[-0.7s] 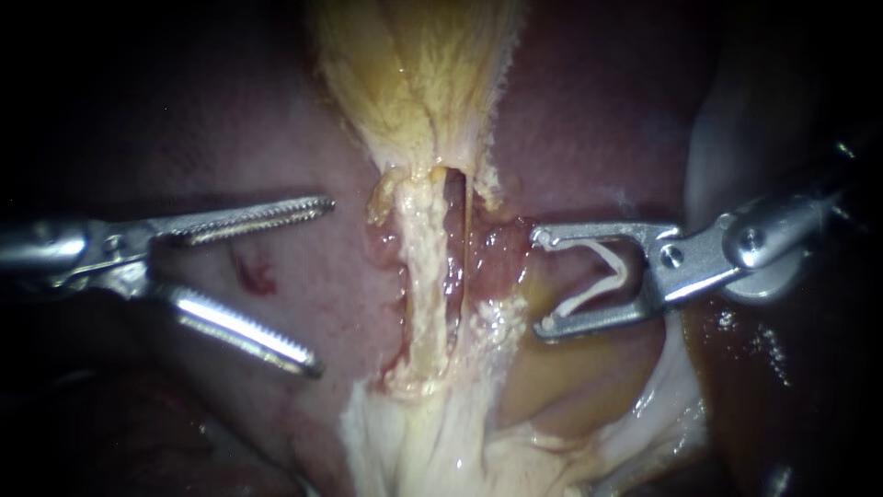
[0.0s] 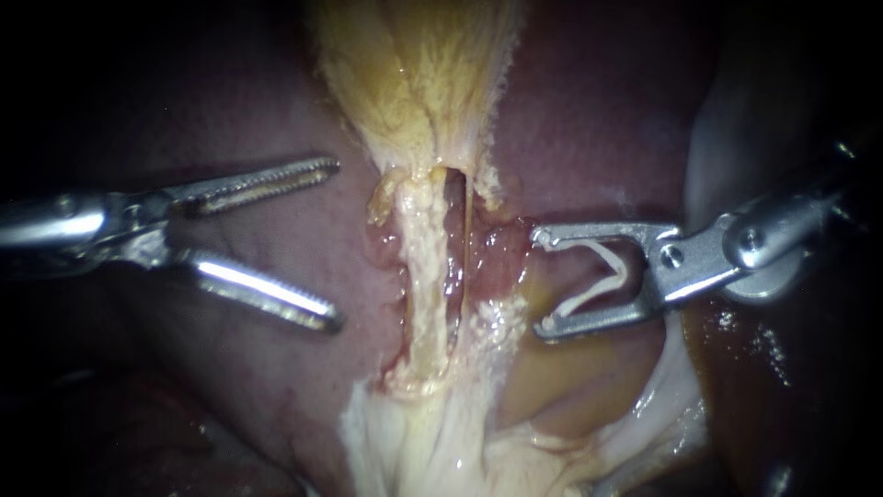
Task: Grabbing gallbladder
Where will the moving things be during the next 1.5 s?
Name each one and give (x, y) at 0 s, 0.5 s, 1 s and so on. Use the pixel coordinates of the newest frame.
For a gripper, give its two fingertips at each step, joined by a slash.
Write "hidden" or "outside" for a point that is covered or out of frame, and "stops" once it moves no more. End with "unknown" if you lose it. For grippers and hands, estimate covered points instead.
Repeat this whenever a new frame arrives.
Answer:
left gripper: (338, 166)/(339, 326) (381, 156)/(400, 275) (396, 174)/(406, 231) (397, 183)/(400, 206)

